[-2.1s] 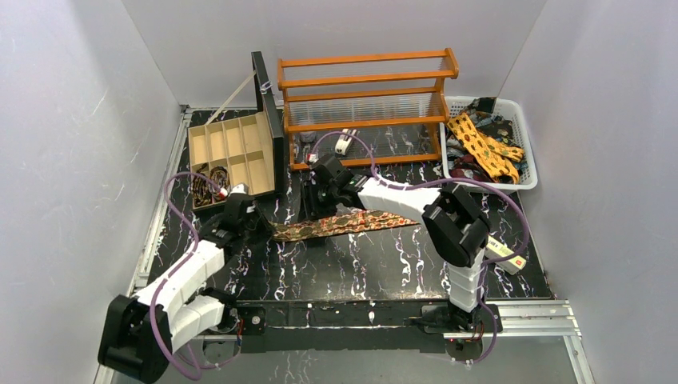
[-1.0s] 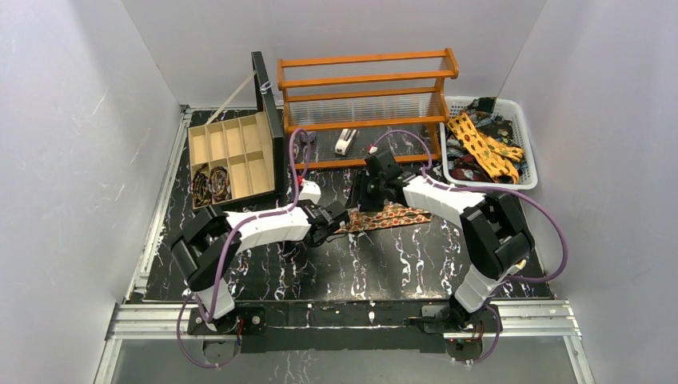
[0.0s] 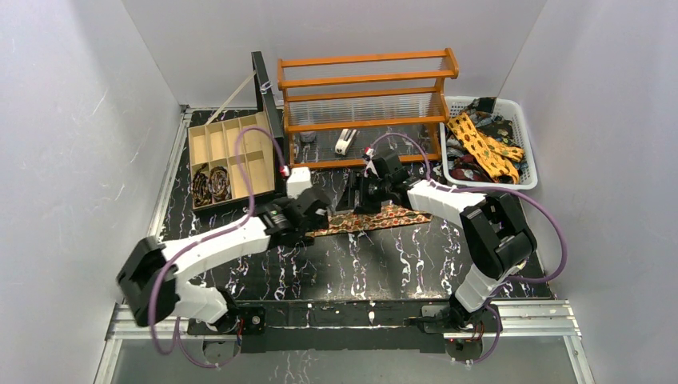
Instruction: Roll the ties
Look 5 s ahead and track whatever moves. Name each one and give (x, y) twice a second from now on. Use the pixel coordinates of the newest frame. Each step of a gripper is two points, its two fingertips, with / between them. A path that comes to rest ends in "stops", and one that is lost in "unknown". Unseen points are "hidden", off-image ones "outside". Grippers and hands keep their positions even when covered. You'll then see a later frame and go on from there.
robot's left gripper: (300, 218)/(321, 215) (257, 235)/(278, 223) (255, 238)/(275, 226) (254, 240)/(274, 228) (256, 241)/(276, 228) (263, 240)/(283, 227) (269, 243)/(286, 229) (271, 243)/(288, 229) (274, 240)/(291, 228) stops
robot's right gripper: (336, 208)/(353, 212) (312, 239)/(316, 213) (303, 243)/(302, 218) (305, 242)/(303, 227) (308, 249)/(305, 223) (308, 201)/(329, 188) (315, 223)/(325, 224) (308, 224)/(316, 226) (311, 229)/(318, 230) stops

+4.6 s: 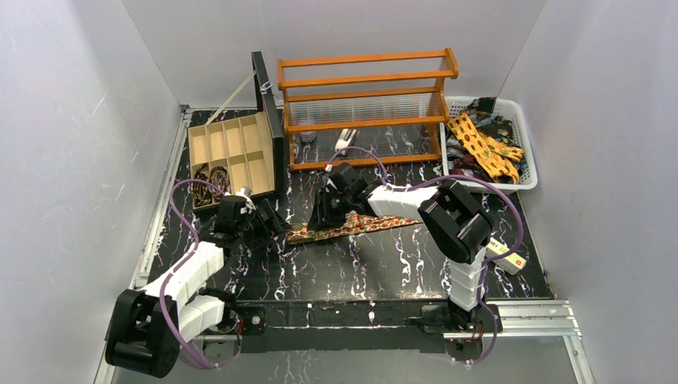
orange patterned tie: (355, 223) (355, 223) (355, 223) (355, 223) (355, 223) (357, 222) (356, 223) (356, 233) (351, 237) stops
robot's left gripper: (274, 239)/(291, 227) (279, 238)/(294, 228) (286, 235)/(297, 227) (289, 237)/(298, 231) (295, 236)/(298, 233) (293, 236)/(295, 234) (288, 238)/(289, 236) (284, 244)/(286, 242) (280, 239)/(282, 238) (275, 240)/(277, 239) (273, 242)/(276, 241)
robot's right gripper: (308, 227)/(317, 228) (311, 231)/(316, 232) (312, 230)/(317, 231) (312, 230)/(317, 231) (311, 230)/(316, 231) (307, 222)/(322, 222) (328, 221)/(342, 219) (330, 234)/(344, 233) (316, 224)/(325, 225) (295, 240)/(302, 241) (290, 236)/(294, 237)

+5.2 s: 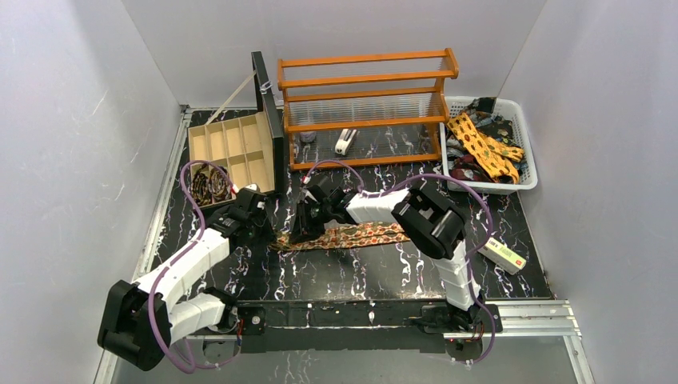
robot's left gripper: (273, 239)/(276, 238) (274, 238)/(277, 237) (278, 236)/(281, 235) (288, 234)/(291, 234) (299, 228)/(302, 229) (293, 227)/(295, 228) (300, 232)/(303, 233) (310, 220)/(334, 224) (262, 232)/(286, 222) (262, 244)/(281, 228) (272, 237)/(290, 224)
robot's right gripper: (289, 241)/(293, 242) (290, 241)/(296, 242) (335, 211)/(346, 214) (356, 195)/(371, 199) (359, 194)/(378, 198) (359, 197)/(378, 202) (363, 197)/(382, 204) (359, 197)/(380, 203) (323, 207)/(333, 207) (303, 224)/(309, 224) (310, 228)/(319, 227)

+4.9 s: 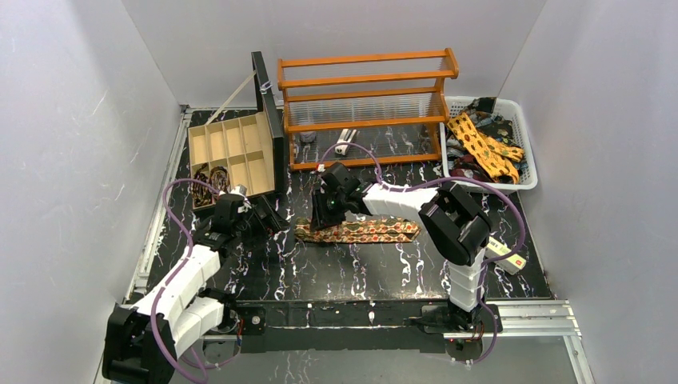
robot's left gripper: (271, 238)/(289, 224) (274, 236)/(292, 223) (276, 236)/(293, 224) (277, 236)/(294, 223) (277, 236)/(294, 223) (277, 237)/(294, 224) (278, 242)/(293, 229) (280, 240)/(295, 228) stops

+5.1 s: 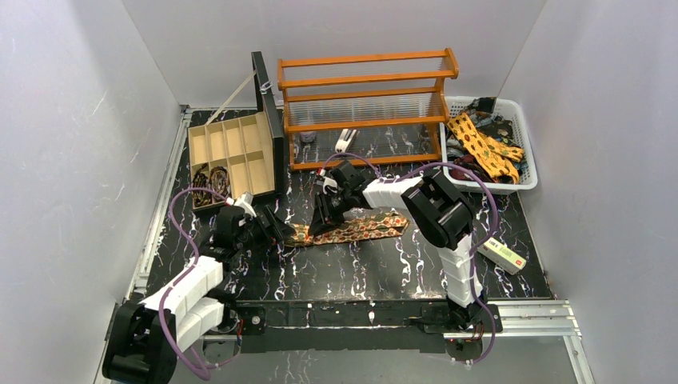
robot's left gripper: (280, 241)/(294, 231) (281, 245)/(293, 236) (277, 240)/(288, 233) (277, 238)/(289, 230) (279, 239)/(293, 230) (287, 235)/(298, 227) (289, 238)/(297, 231) (289, 239)/(296, 233) (291, 239)/(296, 234) (293, 233)/(295, 231) (287, 233)/(289, 231)

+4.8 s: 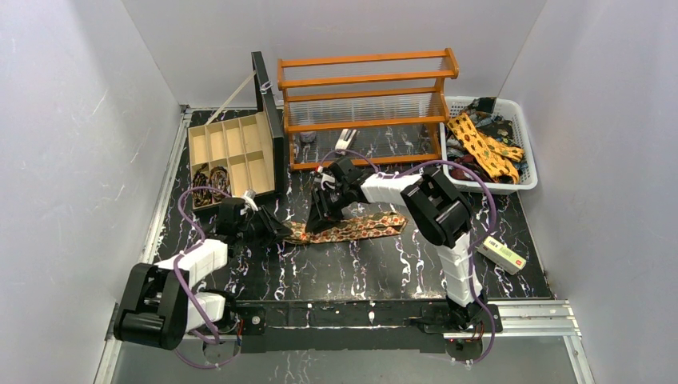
orange patterned tie: (344, 229) (334, 226) (331, 232) (328, 237) (326, 237) (324, 236) (324, 236) (326, 235) (330, 234) stops
robot's left gripper: (290, 234)/(292, 232) (280, 231)/(283, 229) (275, 233)/(277, 230) (272, 238)/(275, 236) (271, 239)/(274, 238) (269, 238)/(272, 236) (267, 238)/(271, 236) (269, 238)/(272, 237) (272, 234)/(276, 233) (284, 230)/(288, 229) (295, 228)/(298, 228)
robot's right gripper: (306, 230)/(314, 232) (318, 223)/(325, 223) (316, 232)/(323, 232) (315, 233)/(324, 233) (301, 228)/(307, 228) (292, 243)/(296, 243) (284, 233)/(287, 233) (285, 233)/(290, 233) (330, 213)/(335, 214) (339, 214)/(345, 216) (346, 212)/(353, 215)

